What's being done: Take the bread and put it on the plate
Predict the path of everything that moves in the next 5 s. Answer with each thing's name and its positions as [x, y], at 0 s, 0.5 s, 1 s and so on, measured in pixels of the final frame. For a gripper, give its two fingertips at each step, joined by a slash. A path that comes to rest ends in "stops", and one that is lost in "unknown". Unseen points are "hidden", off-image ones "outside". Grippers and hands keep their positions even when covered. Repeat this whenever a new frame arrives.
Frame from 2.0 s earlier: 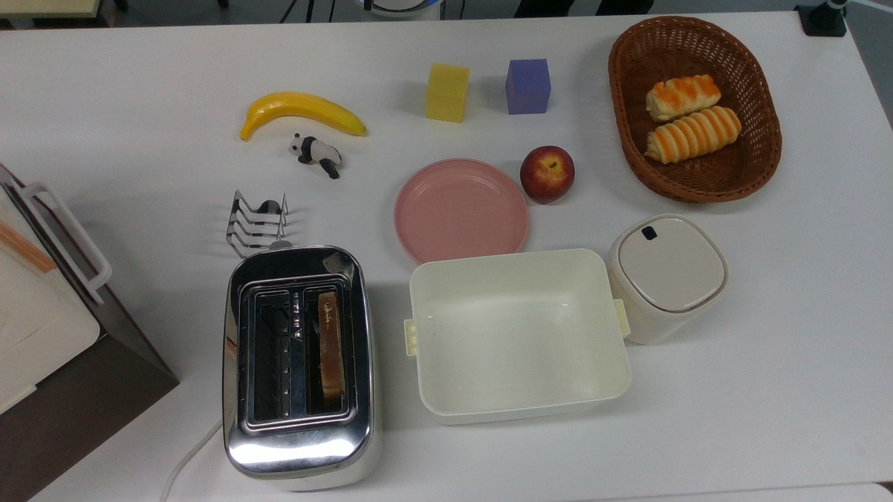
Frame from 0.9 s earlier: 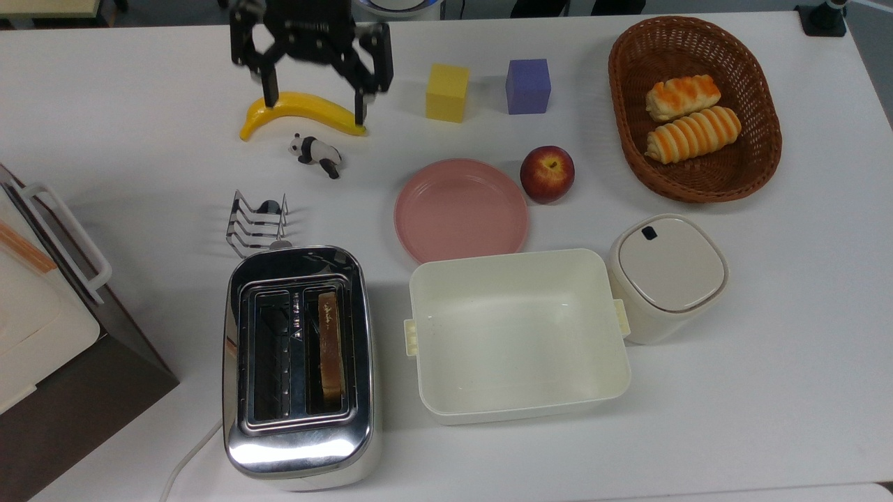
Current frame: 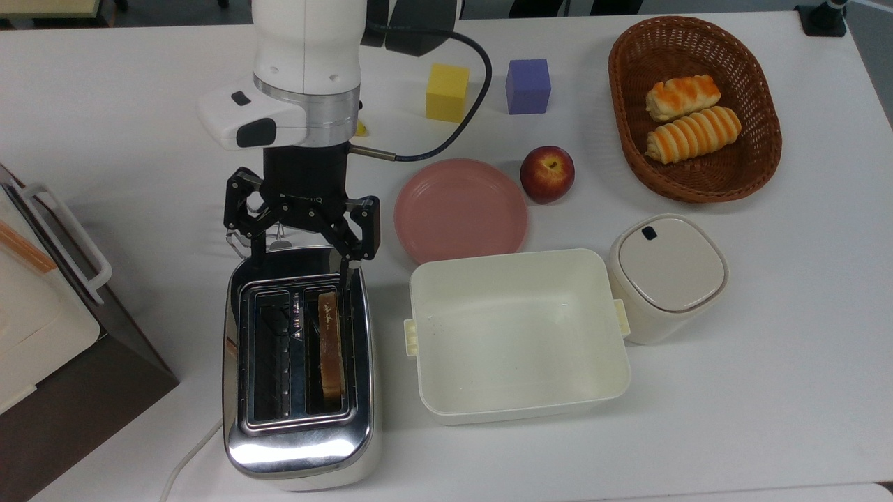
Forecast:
slice of brown bread: [331, 346] [331, 346] [331, 346] [331, 346] [331, 346] [331, 346] [321, 344] [317, 343] [304, 315] [309, 194] [387, 128]
gripper: [261, 265]/[341, 283] [247, 286]/[329, 303] [249, 279]/[336, 295] [259, 274]/[347, 289] [272, 289]/[355, 302] [277, 297]/[356, 309] [307, 312]/[322, 314] [307, 312]/[315, 313] [296, 268]/[304, 269] [301, 154]/[311, 156] [376, 72]/[384, 73]

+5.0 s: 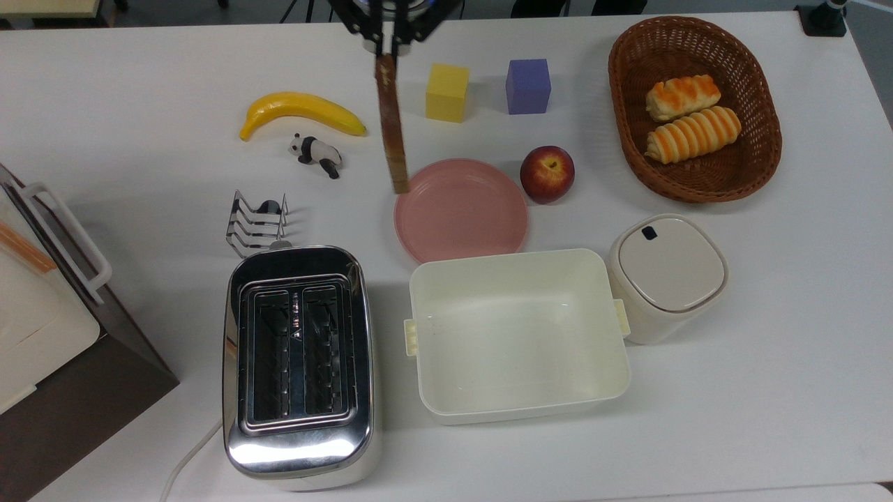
slice of brown bread: [392, 124] [418, 134] [439, 151] [444, 183] [437, 193] [434, 194] [432, 195] [431, 197] [437, 199] [448, 202] [464, 206]
gripper: [381, 75]/[389, 76] [411, 97]/[418, 98] [430, 120]/[436, 120] [440, 158]/[446, 157] [435, 167]/[441, 167] [434, 169]/[439, 168] [433, 172]/[439, 171] [430, 172]/[436, 171] [408, 169]/[458, 166] [405, 162]/[471, 162] [429, 143]/[497, 142]

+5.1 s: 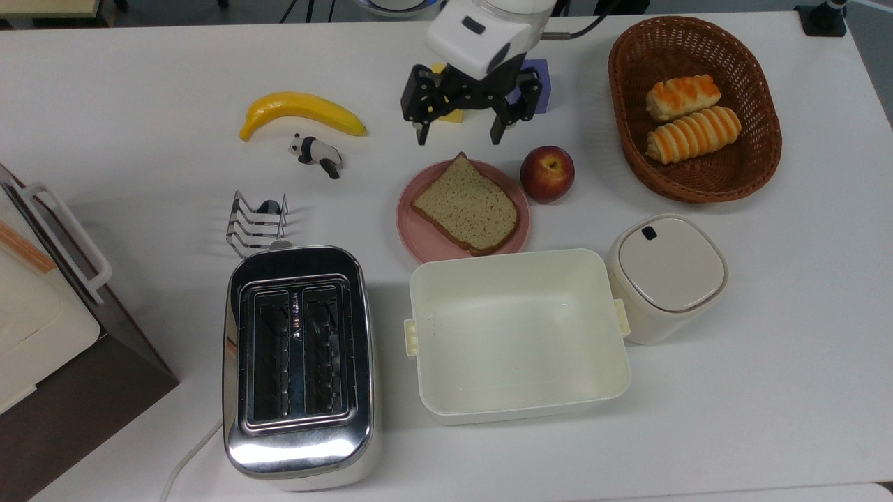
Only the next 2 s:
gripper: [423, 140]/[492, 140] [319, 21]/[404, 34] outside/[324, 11] outside/[340, 4] outside/[368, 4]

